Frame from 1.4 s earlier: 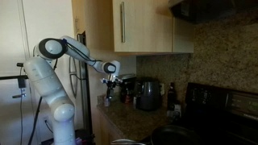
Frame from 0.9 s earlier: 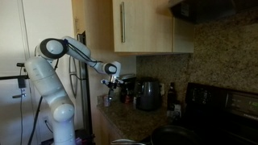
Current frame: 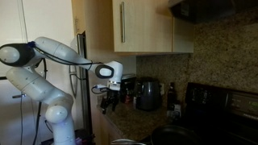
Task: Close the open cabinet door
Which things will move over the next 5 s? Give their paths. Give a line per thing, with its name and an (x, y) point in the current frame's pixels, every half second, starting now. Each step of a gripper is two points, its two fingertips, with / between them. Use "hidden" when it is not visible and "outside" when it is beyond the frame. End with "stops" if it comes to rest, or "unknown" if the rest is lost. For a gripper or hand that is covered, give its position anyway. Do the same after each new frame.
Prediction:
gripper: (105, 114)/(113, 111) (104, 114)/(114, 110) (102, 121)/(117, 118) (101, 120)/(117, 117) (118, 115)/(132, 112) (120, 116)/(133, 113) (120, 119)/(134, 117) (126, 116)/(140, 117) (129, 99)/(142, 98) (128, 82)/(140, 76) (121, 54)/(130, 43)

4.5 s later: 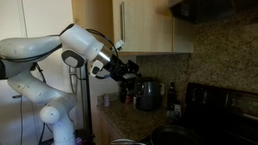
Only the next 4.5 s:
light wooden cabinet door: (143, 25) (143, 25) (143, 25) (143, 26) (143, 26) (143, 26) (144, 26) (147, 27) (150, 27) (152, 27)
gripper: (128, 84)/(141, 78) (121, 55)/(131, 44) (121, 43)/(128, 30) (118, 28)/(124, 15) (121, 36)/(130, 29) (113, 46)/(123, 41) (114, 46)/(123, 42) (121, 44)/(130, 41) (127, 40)/(135, 37) (130, 45)/(138, 41)

